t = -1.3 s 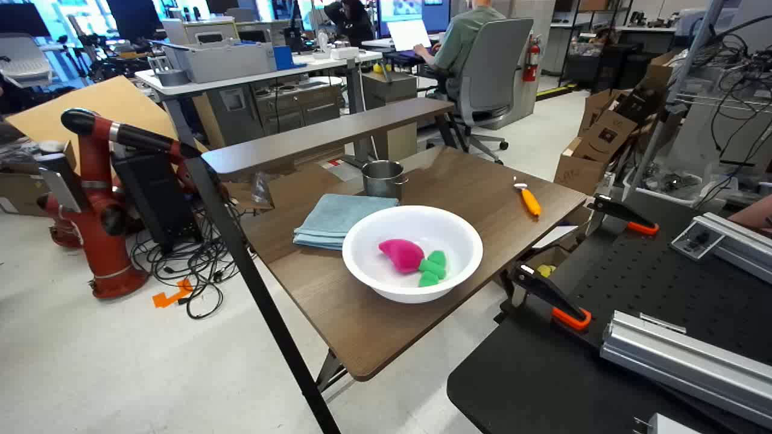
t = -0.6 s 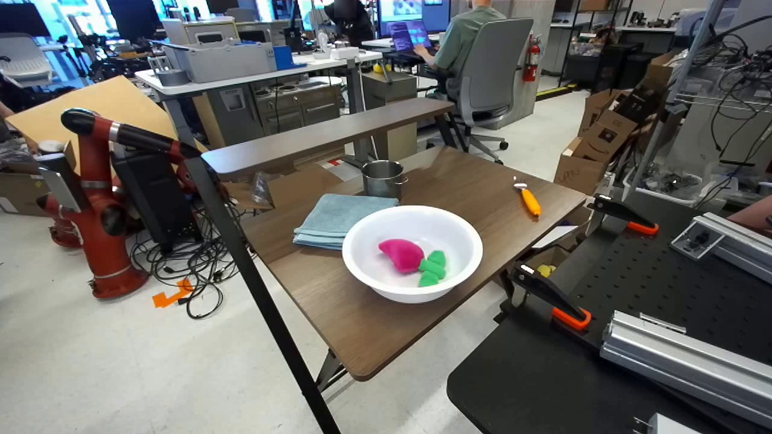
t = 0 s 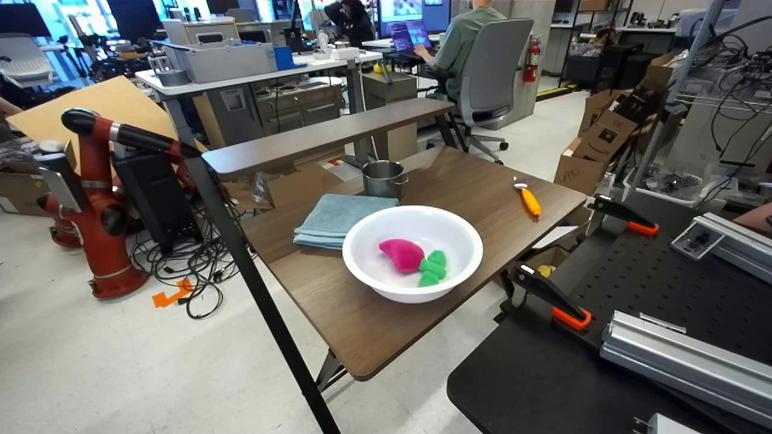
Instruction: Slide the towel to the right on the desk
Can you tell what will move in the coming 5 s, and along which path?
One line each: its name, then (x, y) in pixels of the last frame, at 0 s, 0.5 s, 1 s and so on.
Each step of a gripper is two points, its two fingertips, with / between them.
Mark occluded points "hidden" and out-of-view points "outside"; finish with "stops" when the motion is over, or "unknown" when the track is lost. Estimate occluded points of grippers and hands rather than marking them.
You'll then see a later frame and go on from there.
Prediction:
gripper: outside (448, 41)/(402, 48) (405, 85)/(359, 96) (406, 82)/(360, 92) (394, 112)/(348, 122) (379, 152)/(334, 162) (359, 170)/(315, 178) (355, 190)/(313, 198) (361, 209)/(321, 219) (372, 212)/(333, 224) (378, 214)/(340, 226)

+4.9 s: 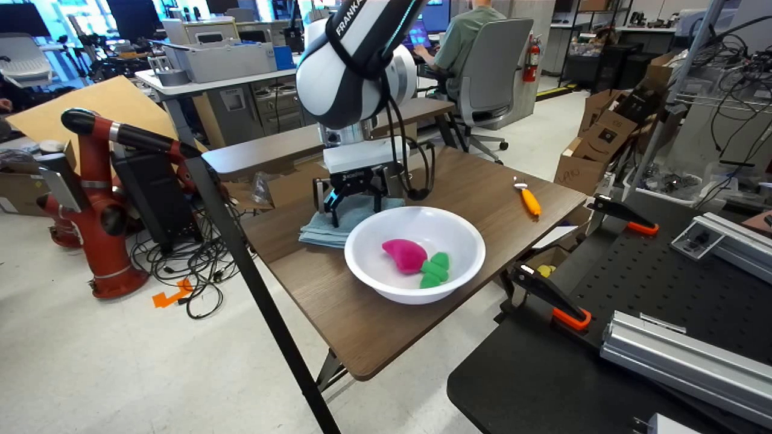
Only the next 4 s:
blue folded towel: (352, 221) (370, 215) (389, 210) (416, 207) (444, 204) (478, 204) (486, 203) (492, 201) (498, 200)
small steel pot: (386, 178) (395, 173) hidden hidden (413, 163) stops
orange-handled utensil: (528, 199) (528, 199) (528, 199) (528, 199) (528, 199) (531, 199) (535, 199) (540, 199) (545, 199)
gripper: (377, 214)/(339, 226) (393, 215)/(355, 225) (411, 217)/(374, 228) (436, 211)/(400, 222) (465, 210)/(428, 217) (499, 210)/(460, 214) (527, 209)/(486, 208) (516, 197)/(476, 194) (517, 173)/(474, 169)

